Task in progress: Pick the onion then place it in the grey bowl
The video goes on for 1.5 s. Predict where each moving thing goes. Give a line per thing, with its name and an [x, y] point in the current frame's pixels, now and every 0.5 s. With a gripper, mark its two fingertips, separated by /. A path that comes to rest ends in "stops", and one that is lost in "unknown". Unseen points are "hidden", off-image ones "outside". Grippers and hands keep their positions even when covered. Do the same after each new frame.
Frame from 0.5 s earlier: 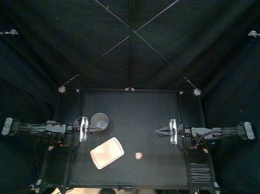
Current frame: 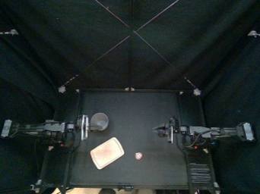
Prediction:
right gripper: [154, 131]/[153, 129] [149, 144]/[147, 135] [143, 156]/[141, 146] [139, 159]/[137, 151]

